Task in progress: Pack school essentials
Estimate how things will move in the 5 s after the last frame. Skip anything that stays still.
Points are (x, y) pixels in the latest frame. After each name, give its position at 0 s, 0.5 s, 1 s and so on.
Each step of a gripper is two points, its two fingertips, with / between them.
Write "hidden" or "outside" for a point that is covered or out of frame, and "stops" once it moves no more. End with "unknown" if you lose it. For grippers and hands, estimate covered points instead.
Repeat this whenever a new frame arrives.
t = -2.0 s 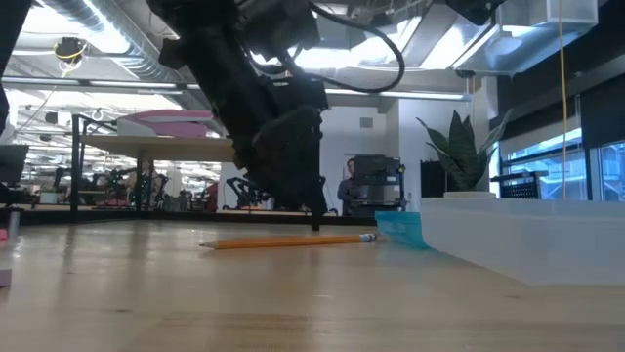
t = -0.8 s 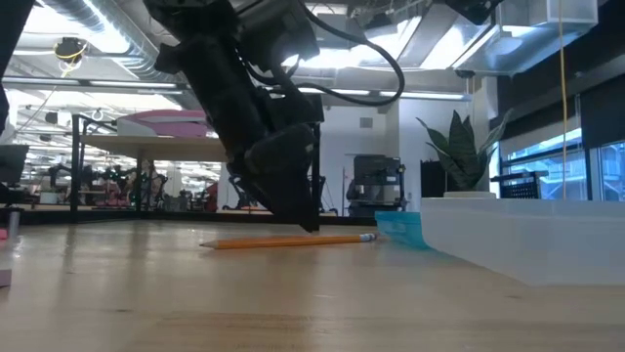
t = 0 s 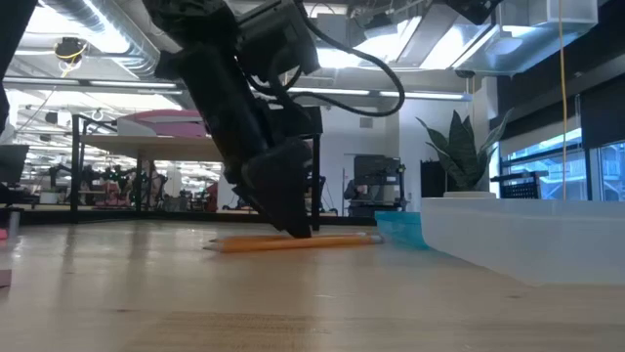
robot's left gripper: (284, 230)/(305, 244) (277, 231)/(296, 245) (312, 211)/(328, 213) (344, 194)/(365, 190) (355, 198)/(380, 195) (347, 201)/(373, 204) (341, 214)/(366, 220) (336, 192)/(359, 195) (342, 211)/(365, 217) (348, 225)/(371, 237) (343, 235)/(368, 243)

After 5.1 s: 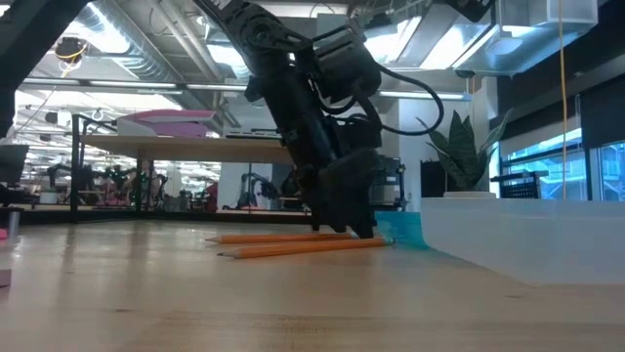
orange pencil: (285, 238) (285, 238) (285, 238) (285, 238) (285, 238) (283, 237) (279, 236) (274, 233) (260, 226) (248, 221) (244, 220)
robot's left gripper: (344, 235)/(368, 243) (347, 236)/(365, 242) (348, 238)/(360, 242) (349, 239)/(357, 241) (350, 240)/(356, 241) (347, 241)/(353, 242) (347, 242)/(348, 243) (348, 242)/(349, 243) (335, 230)/(336, 230) (334, 232)/(334, 232) (331, 234)/(332, 234)

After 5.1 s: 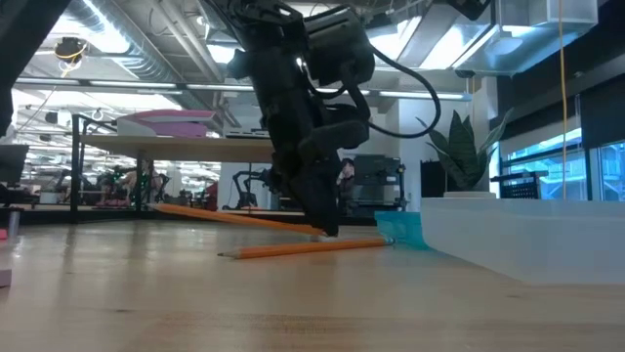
orange pencil: (243, 220) (241, 202) (262, 155) (298, 107) (301, 103) (301, 103) (303, 102) (322, 92) (366, 88) (413, 109) (454, 127)
orange pencil: (306, 248) (306, 248) (306, 248) (306, 248) (306, 248) (304, 248) (295, 248) stops
translucent pencil case with blue lid: (512, 239) (512, 239) (512, 239) (512, 239) (512, 239) (510, 238) (501, 237) stops
robot's left gripper: (331, 234)/(332, 234) (333, 216)/(335, 216) (361, 164)/(362, 163) (402, 104)/(403, 102) (401, 104)/(403, 102) (401, 104)/(403, 102) (401, 105)/(403, 103) (418, 89)/(420, 86) (467, 44)/(470, 41) (501, 41)/(503, 37) (530, 74)/(532, 72)

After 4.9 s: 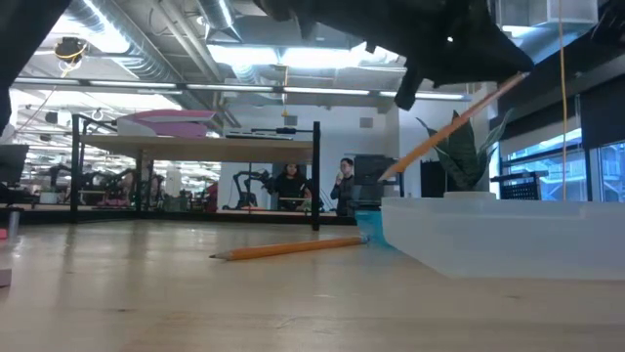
orange pencil: (453, 126) (462, 130) (453, 140) (466, 129) (473, 118) (483, 125) (490, 147) hidden hidden hidden hidden
robot's left gripper: (529, 69)/(531, 66) (537, 68)/(540, 66) (534, 80)/(536, 78) (548, 55)/(550, 52) (552, 88)/(555, 86) (578, 55)/(582, 52) (584, 98)/(587, 96) (578, 111)/(583, 108) (574, 117)/(581, 113) (524, 74)/(528, 71) (370, 59)/(370, 59)

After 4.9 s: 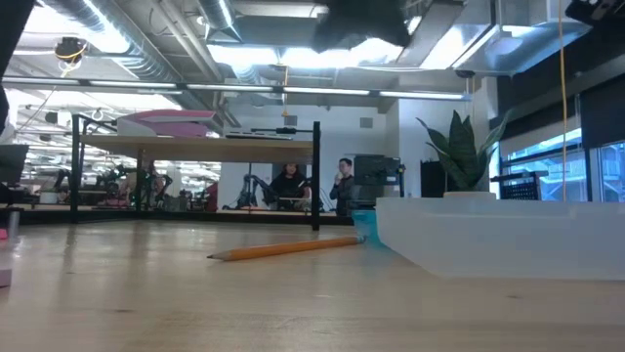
robot's left gripper: (409, 44)/(409, 44) (283, 79)/(283, 79) (227, 70)/(227, 70) (242, 119)/(242, 119) (245, 169)/(246, 169) (244, 188)/(248, 186) (244, 218)/(249, 217) (264, 211)/(270, 210) (270, 226)/(277, 226) (276, 228)/(284, 229) (268, 238)/(275, 239)

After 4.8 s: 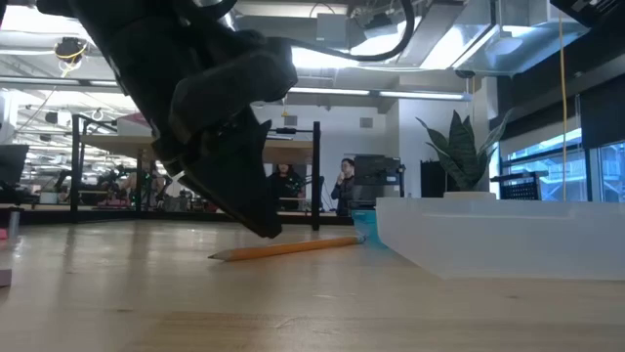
orange pencil: (287, 248) (287, 248) (287, 248) (292, 248) (297, 248) (296, 248) (285, 245) (281, 237) (265, 186) (288, 134) (327, 96)
translucent pencil case with blue lid: (494, 237) (494, 237) (494, 237) (504, 238) (515, 240) (524, 242) stops
robot's left gripper: (269, 234)/(276, 236) (270, 243)/(277, 244) (267, 248)/(274, 249) (263, 252)/(268, 254) (260, 255)/(261, 255) (257, 255)/(258, 255) (242, 245)/(243, 245) (236, 237)/(237, 237) (207, 188)/(207, 187) (228, 135)/(228, 134) (287, 86)/(287, 83)

